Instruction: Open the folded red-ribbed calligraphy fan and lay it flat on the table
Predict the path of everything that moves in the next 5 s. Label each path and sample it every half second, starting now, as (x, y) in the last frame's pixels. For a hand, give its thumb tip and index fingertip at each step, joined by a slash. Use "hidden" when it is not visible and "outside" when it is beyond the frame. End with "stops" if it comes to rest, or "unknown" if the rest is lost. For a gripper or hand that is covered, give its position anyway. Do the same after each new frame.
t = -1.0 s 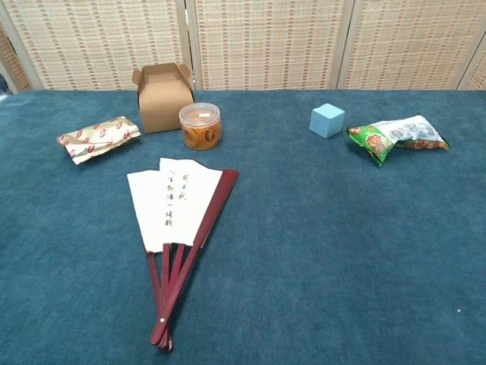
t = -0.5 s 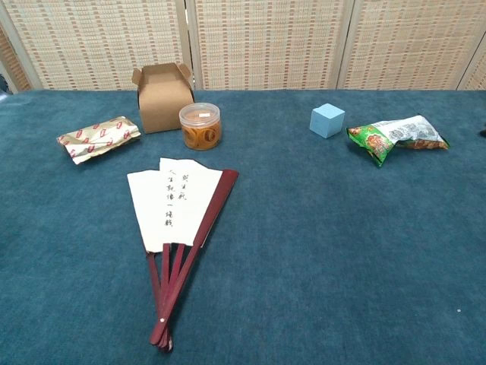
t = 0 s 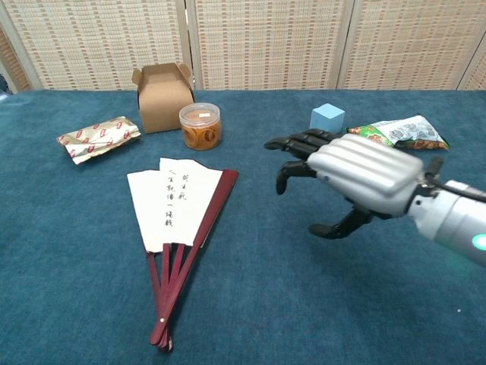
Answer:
red-ribbed calligraphy fan: (178, 227) (178, 227) (176, 225) (174, 217) (166, 186) (134, 140) (103, 121) (96, 123) (103, 125) (115, 121) (134, 110)
left hand: outside outside outside outside outside outside (70, 171)/(68, 148) (100, 158)/(90, 142) (109, 155)/(102, 143) (101, 154)/(95, 141) (82, 145)/(77, 125)
right hand: (311, 229)/(280, 192) (237, 238)/(210, 207) (210, 237)/(194, 215) (199, 221)/(191, 208) (190, 177)/(182, 166) (165, 122)/(160, 111) (142, 103)/(139, 90) (134, 107)/(131, 94) (138, 110)/(135, 95) (144, 101)/(141, 86) (168, 79)/(165, 63)

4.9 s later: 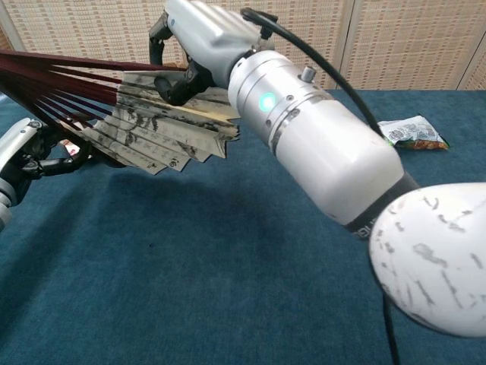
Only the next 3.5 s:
red-ribbed calligraphy fan: (128, 109) (162, 110) (163, 103) (167, 85) (190, 134) (188, 196) (216, 236) (239, 256)
left hand: (87, 145)/(82, 126) (58, 145)/(58, 122) (43, 130)/(36, 110) (21, 98)/(14, 81) (18, 139)/(34, 116) (15, 167)/(24, 125) (16, 175)/(22, 127) (18, 177)/(25, 129)
right hand: (159, 81)/(156, 65) (203, 71)/(200, 53) (231, 61)/(229, 46) (237, 55)/(234, 39) (290, 114)/(286, 101) (339, 146)/(333, 128) (402, 212)/(360, 154) (443, 258)/(373, 172)

